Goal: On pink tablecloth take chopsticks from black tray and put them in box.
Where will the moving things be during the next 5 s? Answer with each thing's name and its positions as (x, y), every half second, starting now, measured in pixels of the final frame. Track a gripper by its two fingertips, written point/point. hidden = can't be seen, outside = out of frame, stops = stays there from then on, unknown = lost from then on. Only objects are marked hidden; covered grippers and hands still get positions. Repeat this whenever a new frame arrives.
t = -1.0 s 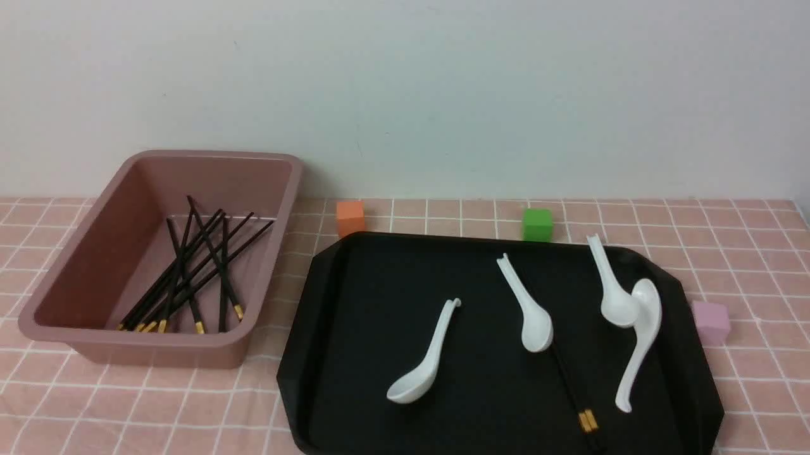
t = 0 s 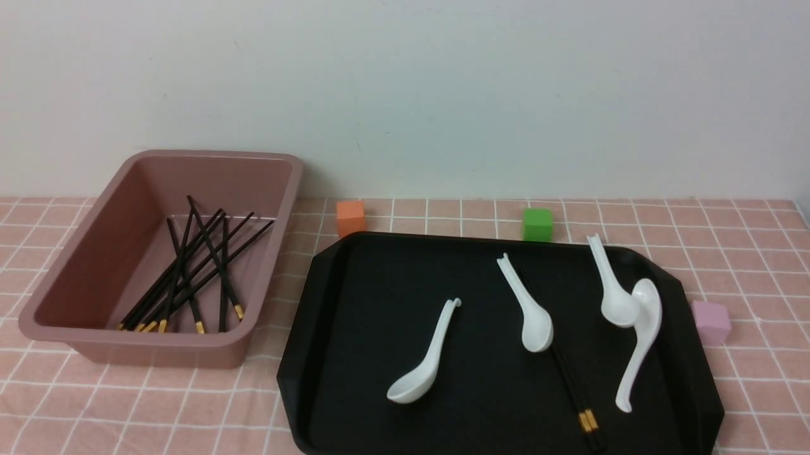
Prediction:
black chopsticks with gold bands: (558, 360) (558, 360) (558, 360) (558, 360) (555, 360) (552, 360) (542, 322) (405, 220) (201, 179) (204, 247) (205, 274)
white ceramic spoon: (529, 310) (529, 310) (529, 310) (529, 310) (524, 310) (520, 310) (467, 323) (474, 324) (465, 322) stops
robot's right gripper: outside outside (807, 454)/(809, 454) (604, 423)/(612, 421) (559, 410)/(596, 396) (568, 410)/(594, 401) (597, 412)/(611, 406) (403, 245)/(420, 240) (214, 230)/(229, 223) (213, 220)/(255, 199) (344, 65)/(351, 61)

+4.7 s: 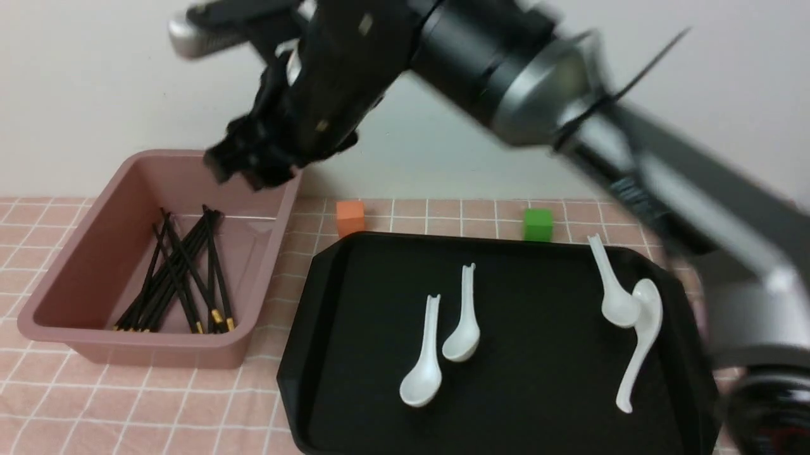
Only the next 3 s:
robot's right gripper: (251, 176)/(291, 156) (442, 112)/(442, 112) (599, 184)/(599, 184) outside outside stops

